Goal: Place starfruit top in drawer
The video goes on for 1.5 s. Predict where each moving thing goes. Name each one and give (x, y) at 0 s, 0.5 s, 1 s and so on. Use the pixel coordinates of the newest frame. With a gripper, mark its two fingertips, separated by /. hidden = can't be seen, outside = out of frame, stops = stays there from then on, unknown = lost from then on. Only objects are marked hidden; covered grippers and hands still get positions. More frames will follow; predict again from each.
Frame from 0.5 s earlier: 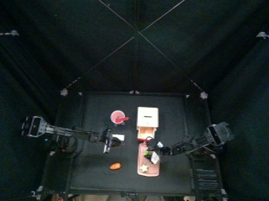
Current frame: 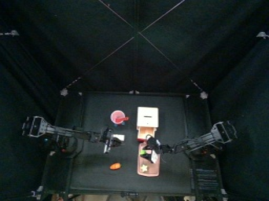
green starfruit top: (144, 152) (144, 142) (146, 134) (148, 134)
right gripper: (140, 155)/(142, 149) (141, 144)/(144, 139) (141, 136)/(145, 130) (141, 136)/(145, 130)

